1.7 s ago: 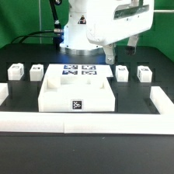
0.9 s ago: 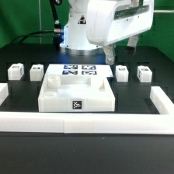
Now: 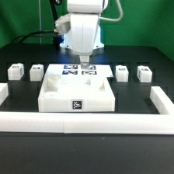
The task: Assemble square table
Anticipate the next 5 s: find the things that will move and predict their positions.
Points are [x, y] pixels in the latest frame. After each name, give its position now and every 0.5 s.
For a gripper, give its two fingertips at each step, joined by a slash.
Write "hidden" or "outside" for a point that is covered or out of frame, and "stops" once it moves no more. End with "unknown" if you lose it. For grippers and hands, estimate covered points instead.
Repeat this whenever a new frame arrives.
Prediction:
white square tabletop: [77, 92] [77, 92] [77, 92] [77, 93] [77, 95] [77, 96] [85, 98] [108, 103] [122, 103] [125, 103] [125, 103]
gripper: [86, 67]/[90, 57] [85, 68]/[84, 59] [73, 81]/[72, 72] [74, 89]/[73, 80] [73, 85]/[73, 84] [73, 85]/[73, 84] [76, 87]/[76, 86] [102, 92]/[102, 91] [115, 93]/[115, 92] [115, 93]/[115, 92] [116, 98]/[113, 88]

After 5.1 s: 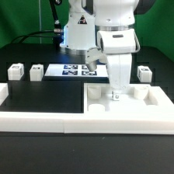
gripper: [116, 98]/[113, 87] [116, 98]/[113, 87] [120, 86]/[119, 77] [139, 75]/[149, 68] [138, 75]/[156, 69] [142, 70]/[166, 67] [140, 67]/[163, 66] [137, 65]/[160, 66] [140, 67]/[163, 69] [139, 70]/[162, 71] [138, 73]/[161, 74]

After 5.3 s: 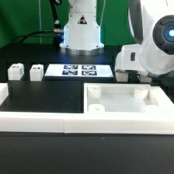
white table leg: [144, 74] [147, 74] [146, 67] [143, 55] [143, 45] [149, 40] [156, 38] [160, 44] [159, 57] [159, 72] [158, 80]
gripper: [138, 74]/[160, 75] [144, 74]/[154, 75] [143, 73]/[153, 74] [133, 46]/[144, 45] [137, 47]/[149, 46] [148, 31]/[162, 28] [147, 36]/[162, 34] [151, 39]/[167, 36] [153, 55]/[169, 52] [151, 67]/[167, 65] [152, 79]/[167, 77]

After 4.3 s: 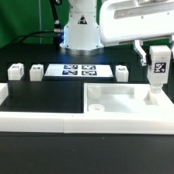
white table leg: [159, 69] [159, 77] [158, 85] [157, 90] [157, 91] [155, 92] stops
gripper: [151, 64]/[167, 62] [154, 75]/[170, 73] [149, 81]/[165, 79] [150, 86]/[165, 85] [149, 87]/[165, 85] [144, 88]/[168, 86] [139, 88]/[172, 85] [139, 88]/[172, 85] [135, 75]/[172, 71] [138, 72]/[172, 68] [131, 72]/[168, 71]

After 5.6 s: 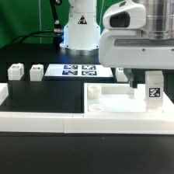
gripper: [138, 88]/outside [147, 89]/[164, 90] [149, 89]/[163, 92] [153, 87]/[162, 92] [154, 87]/[160, 94] [142, 83]/[168, 92] [141, 84]/outside [141, 84]/outside [149, 85]/[166, 86] [152, 82]/[164, 85] [150, 82]/[159, 86]

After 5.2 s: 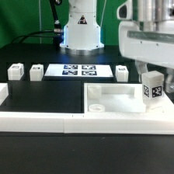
gripper: [147, 85]/[170, 92] [144, 86]/outside [137, 85]/[172, 84] [136, 86]/[169, 84] [136, 86]/[169, 83] [145, 84]/[160, 85] [145, 84]/[161, 86] [149, 84]/[159, 88] [159, 83]/[163, 88] [156, 80]/outside [151, 82]/outside

